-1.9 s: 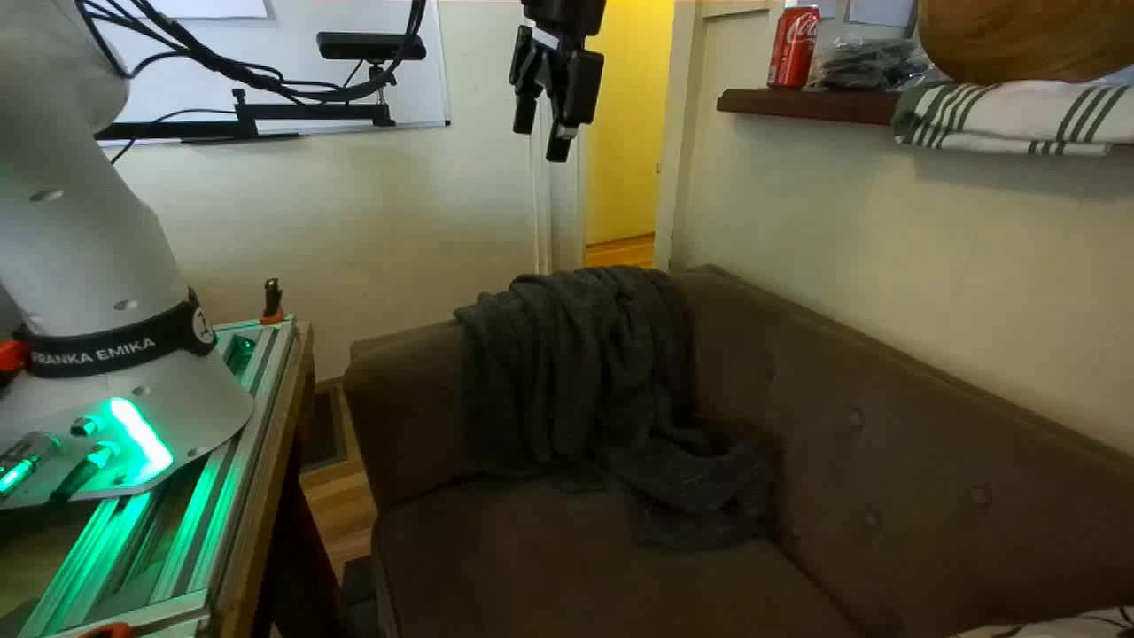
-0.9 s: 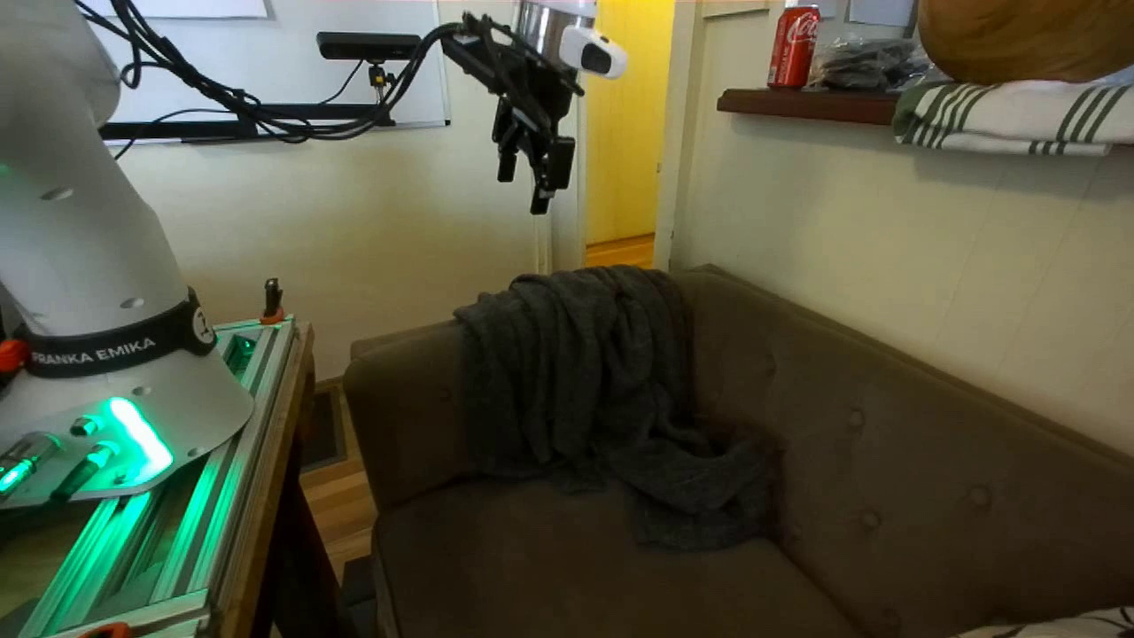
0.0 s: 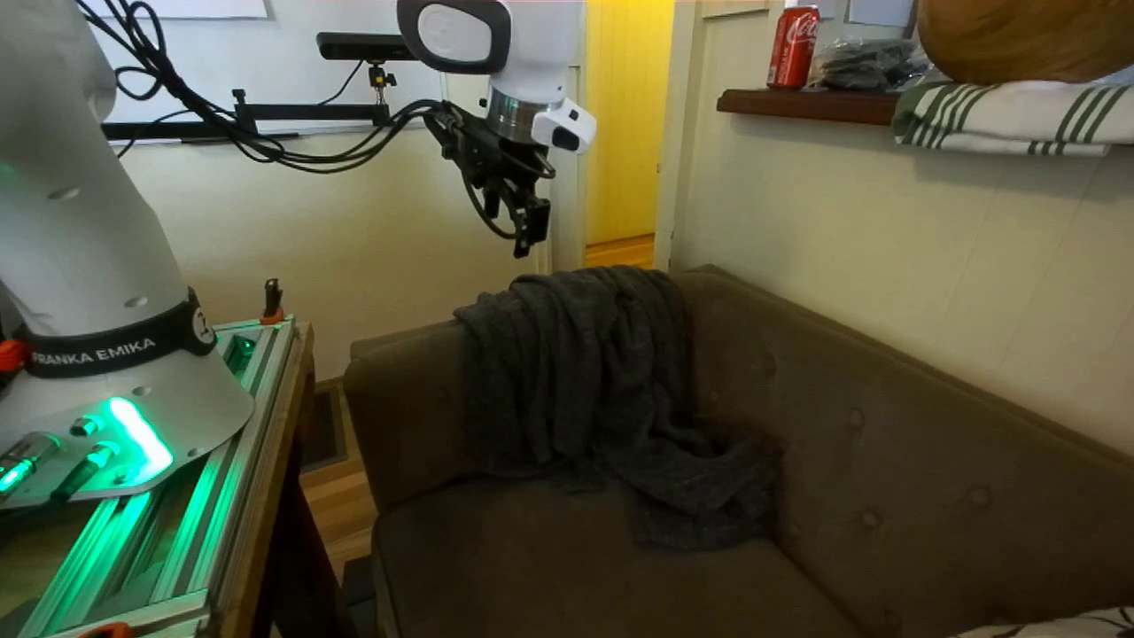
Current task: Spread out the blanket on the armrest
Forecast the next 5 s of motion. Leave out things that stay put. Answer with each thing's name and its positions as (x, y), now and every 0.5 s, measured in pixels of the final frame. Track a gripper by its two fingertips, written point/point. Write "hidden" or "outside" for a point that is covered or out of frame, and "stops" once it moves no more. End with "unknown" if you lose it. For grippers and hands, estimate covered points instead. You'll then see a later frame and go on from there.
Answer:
gripper: (520, 255)/(492, 220) (504, 290)/(479, 260) (513, 312)/(486, 286) (524, 326)/(496, 307) (505, 315)/(493, 305) (445, 294)/(445, 293) (465, 302)/(455, 292) (504, 294)/(477, 274) (518, 312)/(485, 292) (513, 324)/(492, 313) (506, 319)/(503, 318)

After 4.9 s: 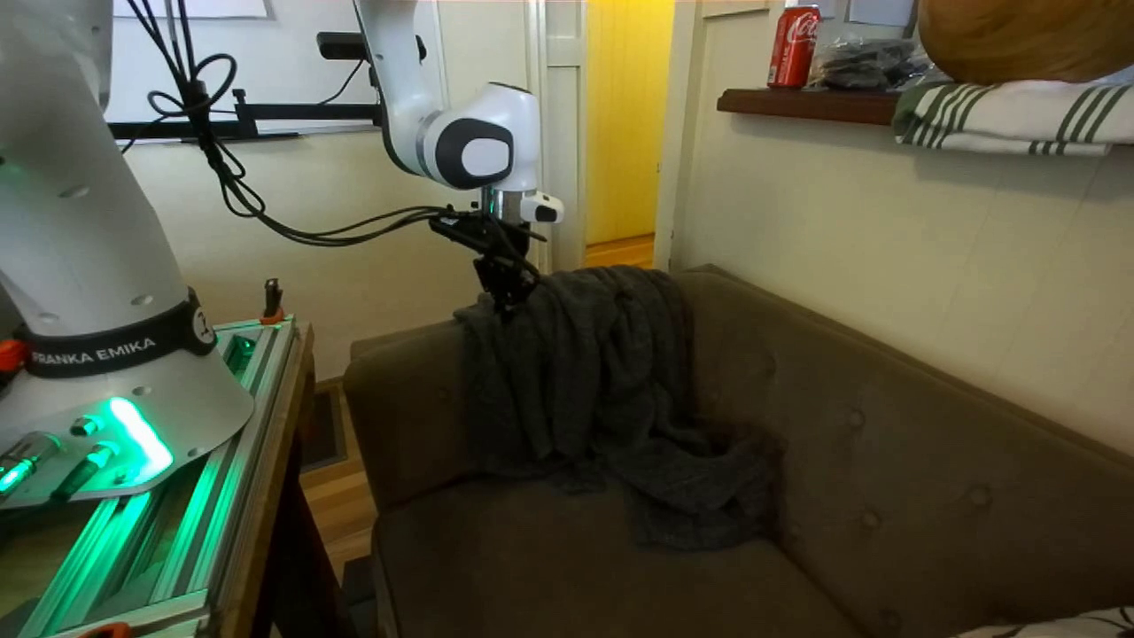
dark grey blanket: (606, 395) (574, 393) (541, 391) (517, 391) (526, 396) stops
gripper: (507, 320)/(502, 317) (467, 323)/(465, 322) (350, 314)/(349, 312) (253, 290)/(253, 288) (343, 282)/(330, 260) (495, 239)/(463, 213) (540, 231)/(506, 208) (577, 233)/(544, 215) (647, 244)/(612, 234) (671, 260)/(638, 250) (674, 287)/(646, 279)

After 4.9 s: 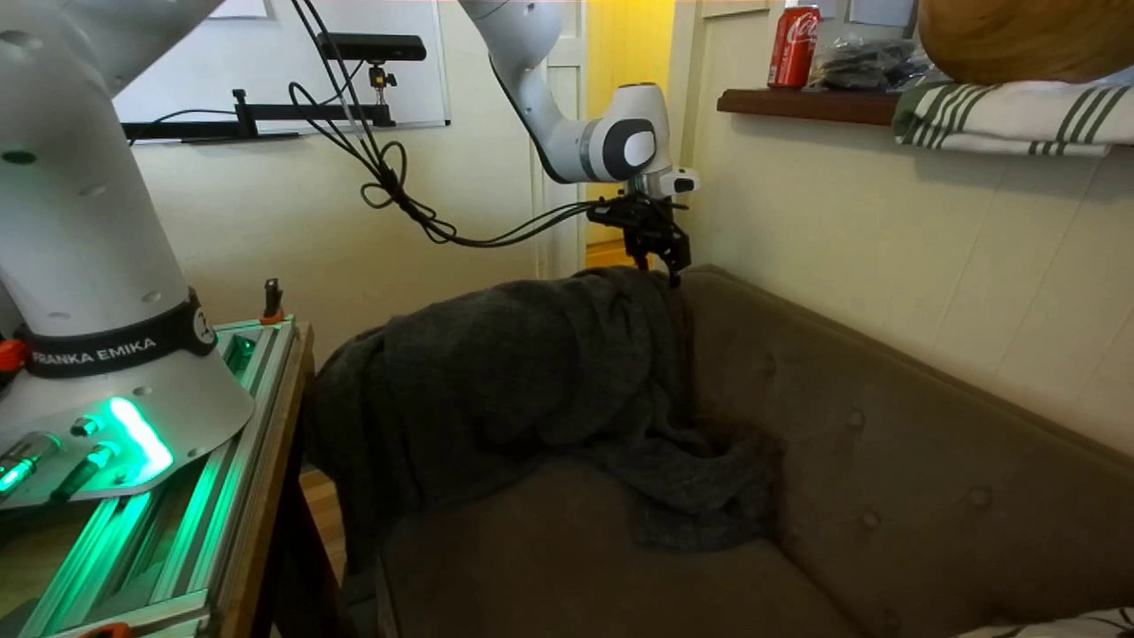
gripper: (676, 283)/(646, 275) (659, 282)/(646, 278) (646, 275)/(645, 274) (674, 238)/(673, 237) (699, 186)/(698, 185) (711, 189)/(709, 189) (706, 195)/(685, 195) (733, 196)/(693, 204) (667, 235)/(630, 231) (672, 209)/(633, 207) (660, 140)/(617, 140)

